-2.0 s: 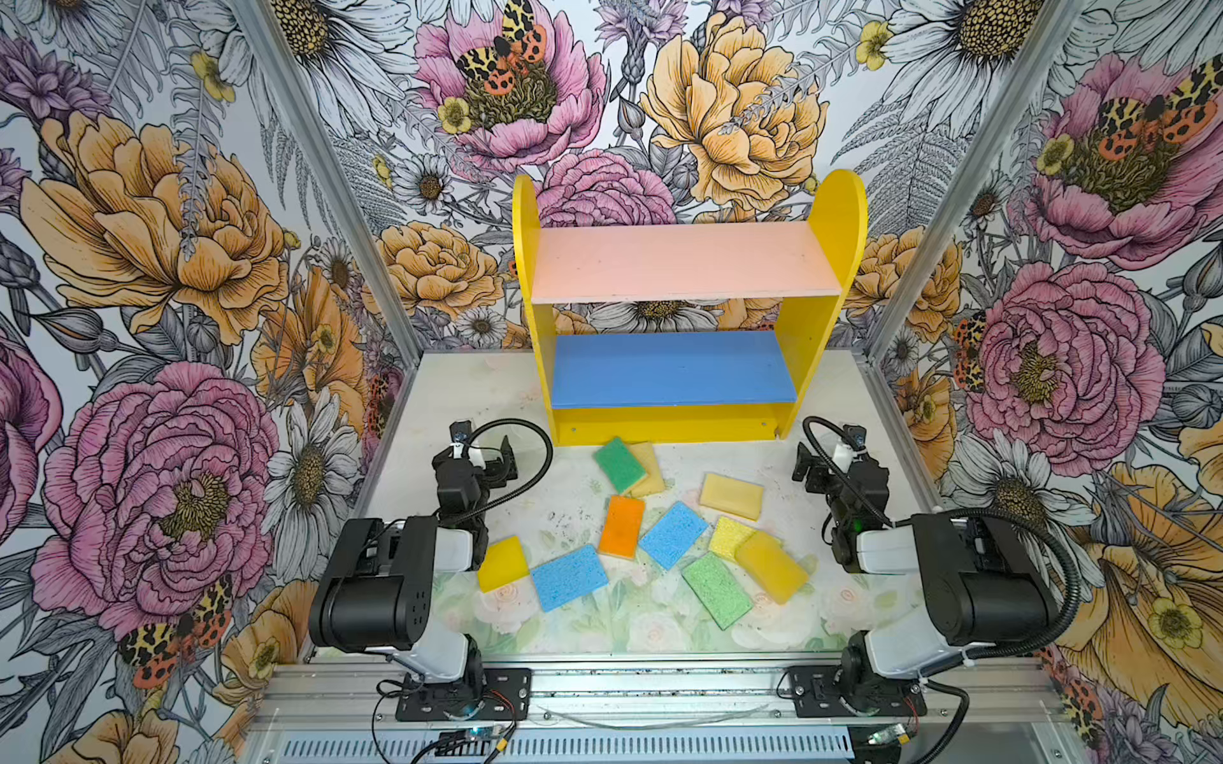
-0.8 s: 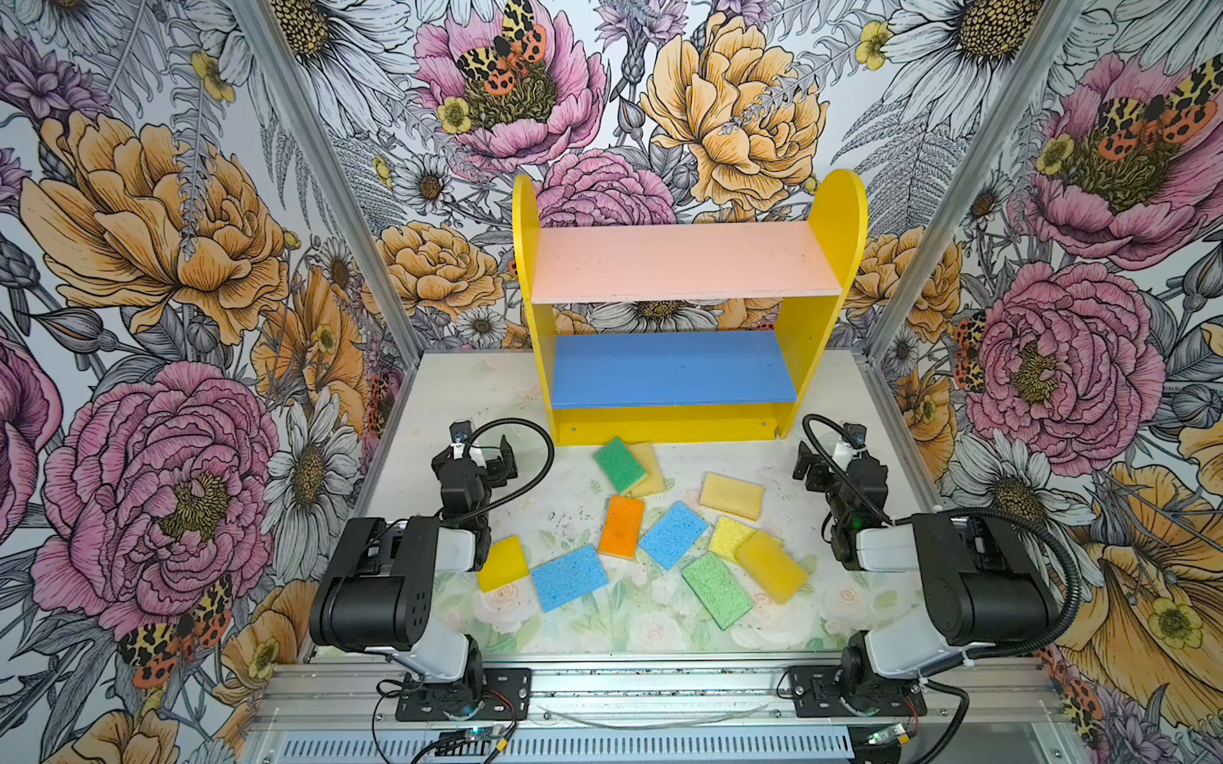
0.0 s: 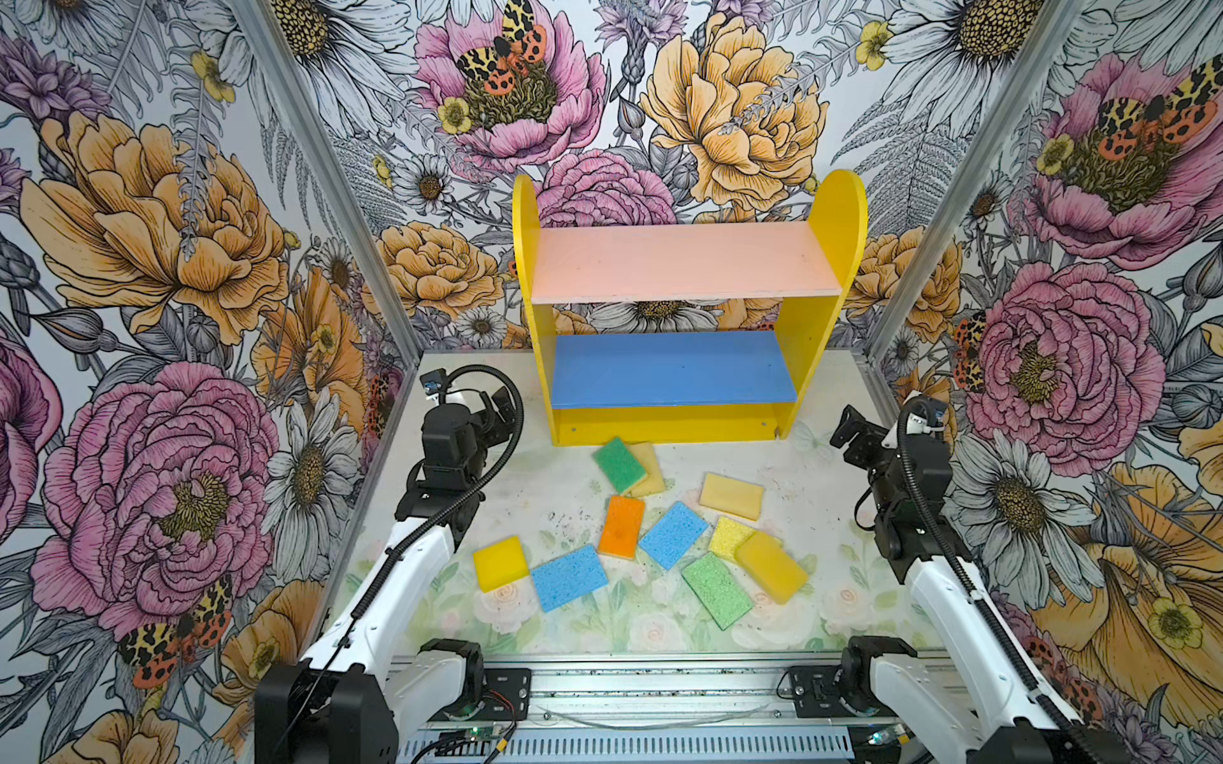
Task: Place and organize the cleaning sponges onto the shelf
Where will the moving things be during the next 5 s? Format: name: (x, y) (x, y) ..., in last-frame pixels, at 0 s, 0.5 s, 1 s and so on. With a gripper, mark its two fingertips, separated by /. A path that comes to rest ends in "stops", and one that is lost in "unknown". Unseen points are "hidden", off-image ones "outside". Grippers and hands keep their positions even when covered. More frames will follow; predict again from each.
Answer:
dark green sponge: (617, 464) (617, 464) (617, 464) (617, 464) (617, 464) (617, 464) (616, 467) (610, 448) (603, 423) (596, 398) (584, 374)
robot's left gripper: (457, 408)/(506, 390) (504, 450)/(545, 434) (512, 474)/(550, 459) (504, 480)/(541, 462) stops
robot's right gripper: (847, 408)/(898, 429) (791, 434)/(828, 455) (698, 470)/(729, 477) (631, 465)/(656, 462) (627, 469)/(647, 466) (627, 471)/(642, 468) (633, 474)/(636, 473) (640, 480)/(640, 480) (637, 455)/(637, 455) (611, 412)/(611, 412) (598, 388)/(598, 389)

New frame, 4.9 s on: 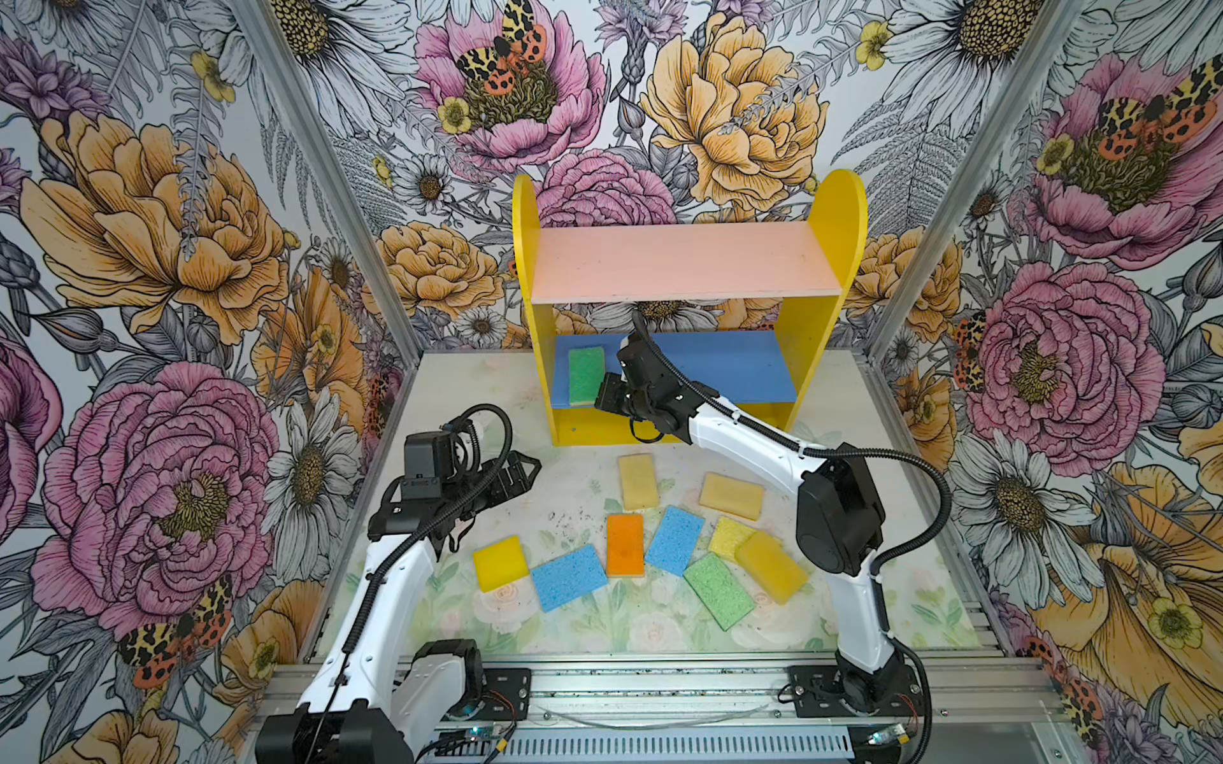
pale tan sponge: (638, 479) (638, 479) (638, 479) (638, 479) (638, 479) (638, 479) (638, 479) (638, 478) (632, 460) (603, 463) (588, 465)
robot's left gripper: (501, 483)/(539, 465) (502, 483)/(540, 465) (502, 483)/(540, 465) (502, 483)/(540, 465) (509, 485)/(547, 468) (539, 497)/(577, 485) (538, 500)/(576, 488) (536, 500)/(575, 488) (534, 496)/(570, 480) (572, 471)/(594, 456) (584, 458)/(586, 456)
robot's right gripper: (601, 391)/(601, 391) (586, 387)/(587, 387) (577, 385)/(588, 389) (584, 390)/(607, 396) (626, 430)/(652, 435) (645, 483)/(670, 486) (644, 486)/(663, 487) (653, 487)/(653, 487) (649, 467)/(649, 467) (619, 469)/(620, 469) (604, 474)/(612, 474)

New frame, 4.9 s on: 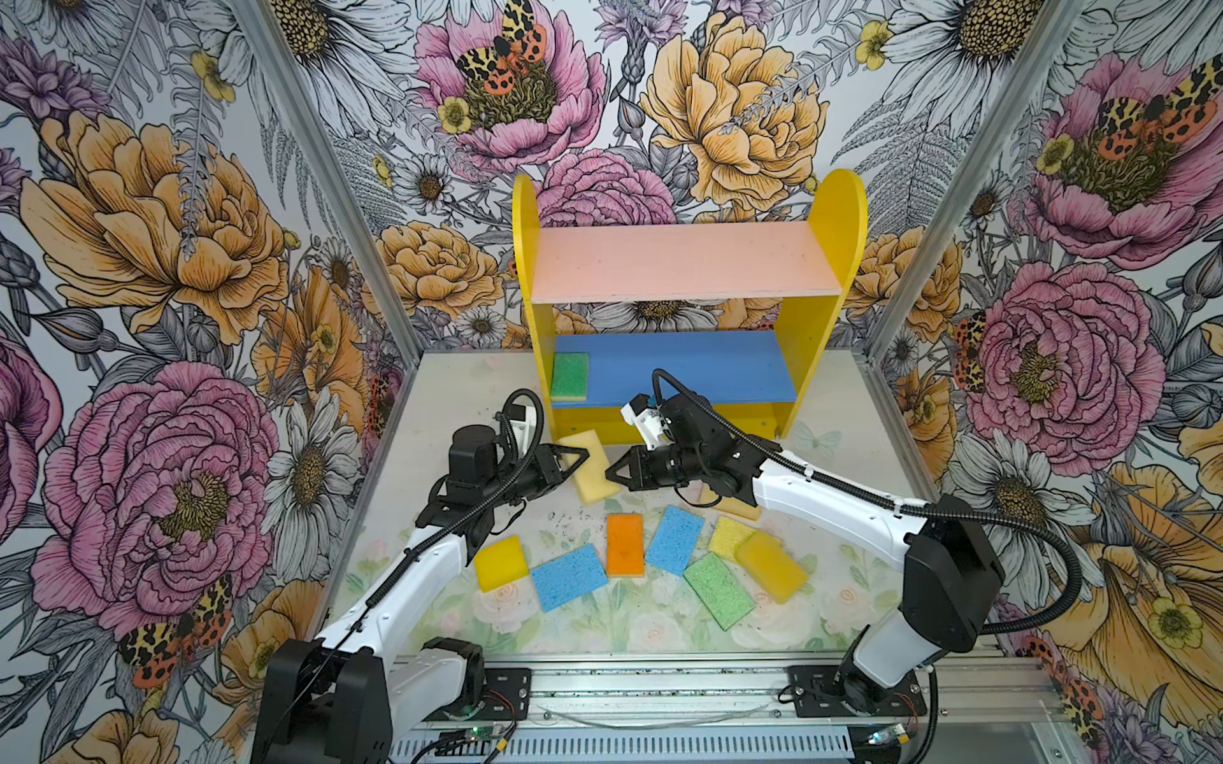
pale tan sponge: (590, 466) (583, 460) (583, 459) (584, 457) (601, 428) (622, 385) (612, 375) stops
robot's left gripper: (583, 458)/(588, 454) (577, 451)/(579, 450) (578, 449)/(579, 448) (573, 450)/(578, 443) (521, 467)/(541, 441) (499, 487)/(524, 460) (501, 490)/(526, 463) (501, 490)/(526, 463) (503, 490)/(528, 464) (532, 494)/(558, 474) (542, 497)/(569, 480)
robot's right gripper: (608, 474)/(608, 474) (606, 473)/(620, 473) (604, 472)/(613, 473) (607, 472)/(607, 472) (641, 440)/(641, 440) (638, 401)/(638, 401) (625, 390)/(625, 390) (616, 382)/(625, 386) (627, 394)/(646, 402) (714, 474)/(747, 485) (724, 537)/(776, 535)

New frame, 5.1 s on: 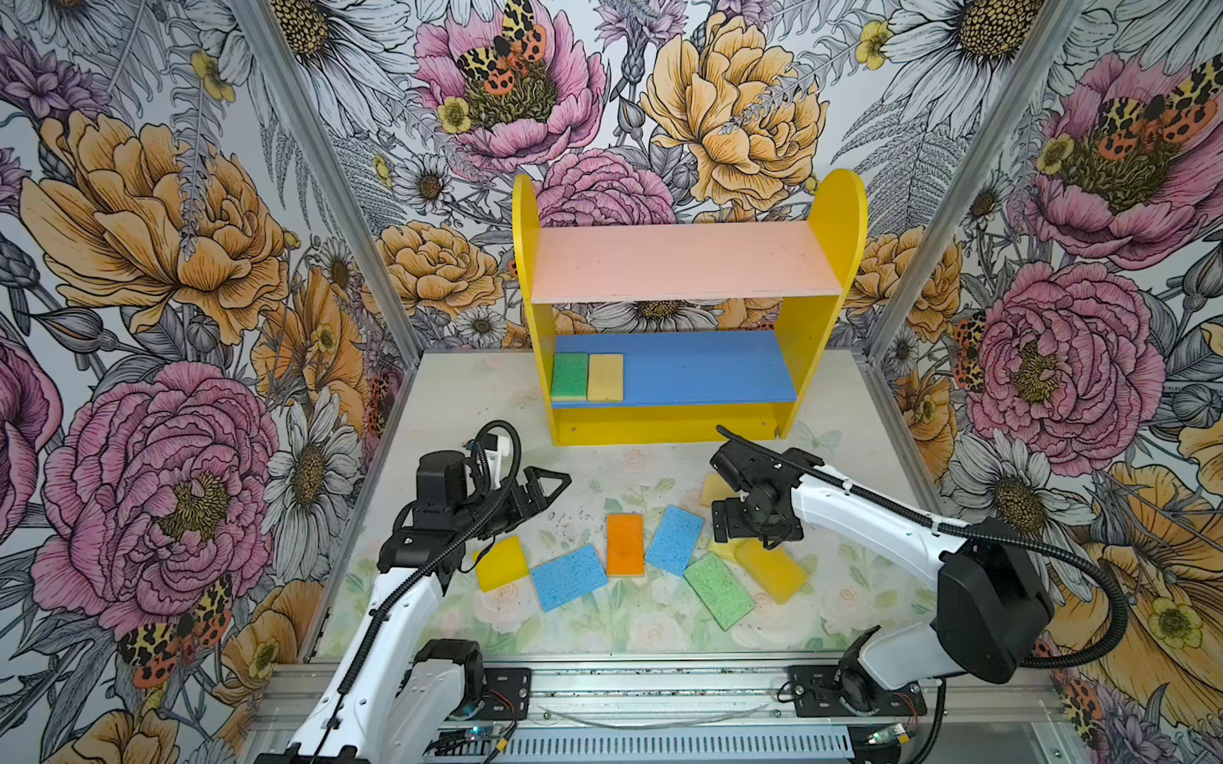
pale tan sponge: (730, 495) (730, 495) (730, 494) (722, 478) (666, 476) (636, 482) (623, 488) (613, 482) (592, 459) (579, 442) (576, 438)
robot's left gripper: (542, 497)/(569, 480) (542, 497)/(569, 479) (542, 498)/(569, 479) (542, 497)/(569, 479) (569, 491)/(589, 470) (578, 469)/(602, 452) (598, 480)/(618, 472) (606, 478)/(607, 477) (568, 465)/(569, 463) (561, 446)/(562, 444) (560, 445)/(561, 443)
robot's right gripper: (724, 533)/(776, 531) (745, 486)/(778, 499) (744, 495)/(760, 504) (746, 485)/(749, 487) (691, 470)/(694, 470) (652, 451)/(654, 450) (644, 474)/(645, 472) (636, 474)/(652, 466) (629, 460)/(661, 461) (588, 474)/(617, 476) (575, 467)/(591, 470)

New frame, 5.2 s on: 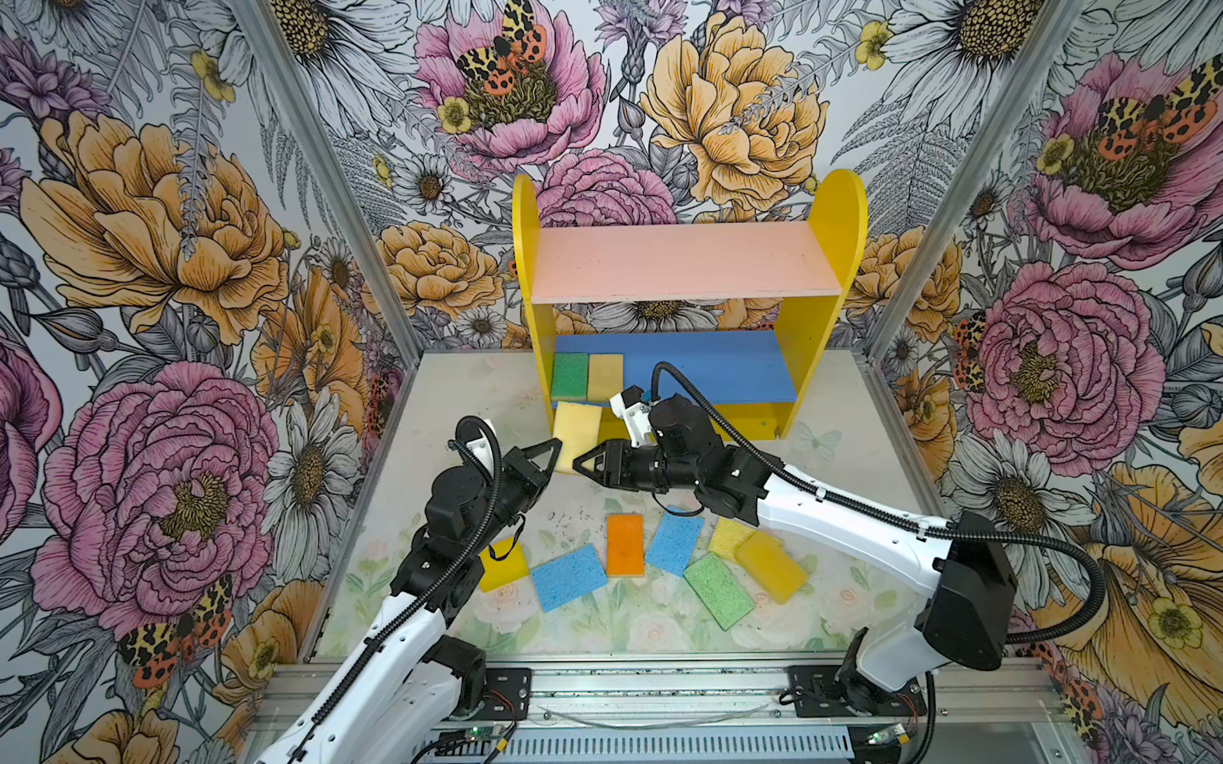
pale tan sponge: (575, 437) (577, 437) (657, 390) (651, 386) (648, 385) (649, 385) (645, 383) stops
robot's left gripper: (559, 444)/(560, 442) (557, 449)/(563, 439) (497, 453)/(522, 426) (496, 474)/(531, 456) (497, 478)/(533, 461) (499, 479)/(535, 463) (501, 480)/(537, 464) (501, 480)/(537, 464) (501, 480)/(537, 464) (508, 482)/(544, 467) (539, 492)/(573, 481)
robot's right gripper: (574, 465)/(586, 467) (581, 466)/(586, 467) (657, 416)/(661, 418) (653, 406)/(658, 408) (648, 398)/(663, 403) (660, 394)/(675, 399) (658, 386)/(666, 389) (650, 380)/(658, 383) (649, 380)/(668, 389) (682, 414)/(709, 425) (706, 491)/(739, 501)

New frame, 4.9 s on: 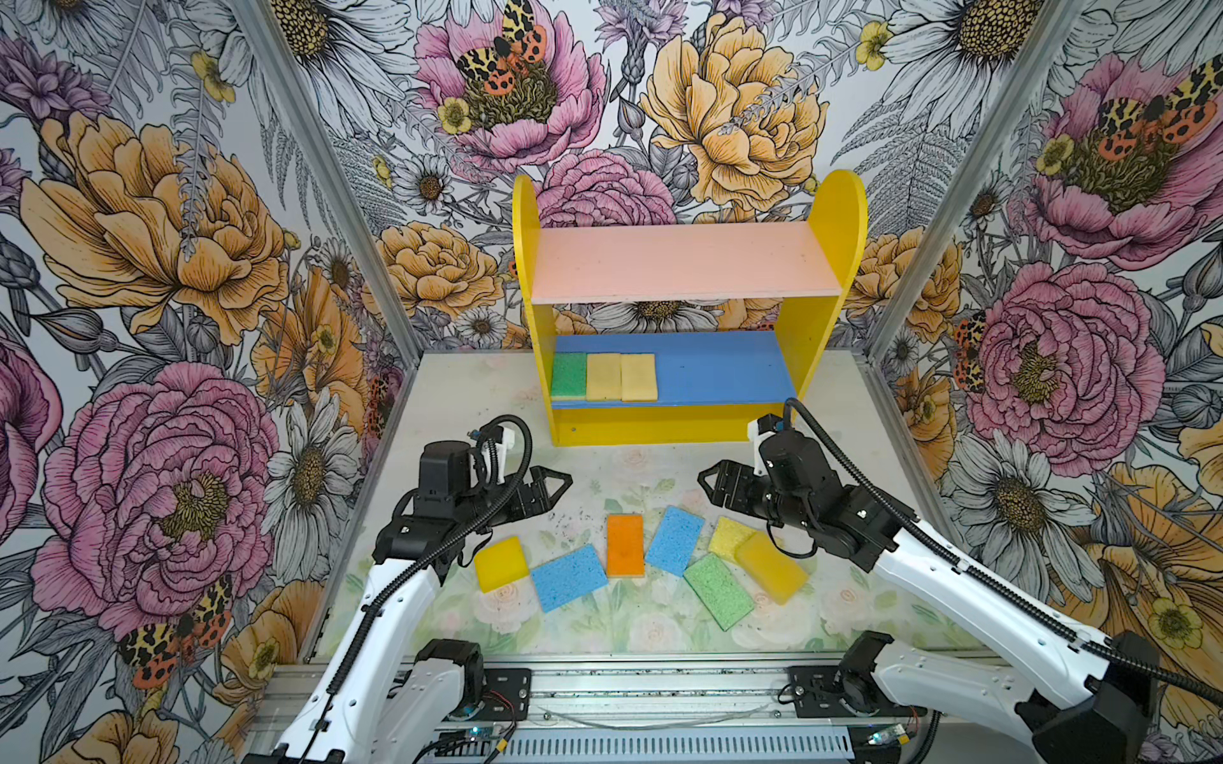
golden yellow sponge: (770, 565) (770, 565) (770, 565) (770, 565) (770, 565) (770, 565) (758, 550) (685, 505) (647, 492) (633, 491) (610, 465)
robot's left gripper: (536, 491)/(570, 480) (550, 498)/(582, 486) (567, 507)/(597, 496) (569, 510)/(600, 499) (567, 510)/(598, 498) (565, 510)/(597, 498) (564, 511)/(597, 499) (594, 498)/(626, 494) (619, 498)/(644, 495) (623, 492)/(635, 490) (593, 470)/(599, 464)
robot's right gripper: (701, 476)/(733, 486) (708, 531)/(748, 539) (712, 550)/(764, 548) (734, 547)/(786, 543) (737, 554)/(783, 544) (737, 554)/(777, 544) (739, 544)/(767, 538) (666, 472)/(691, 476) (627, 460)/(649, 466) (617, 464)/(644, 471) (648, 458)/(677, 465)

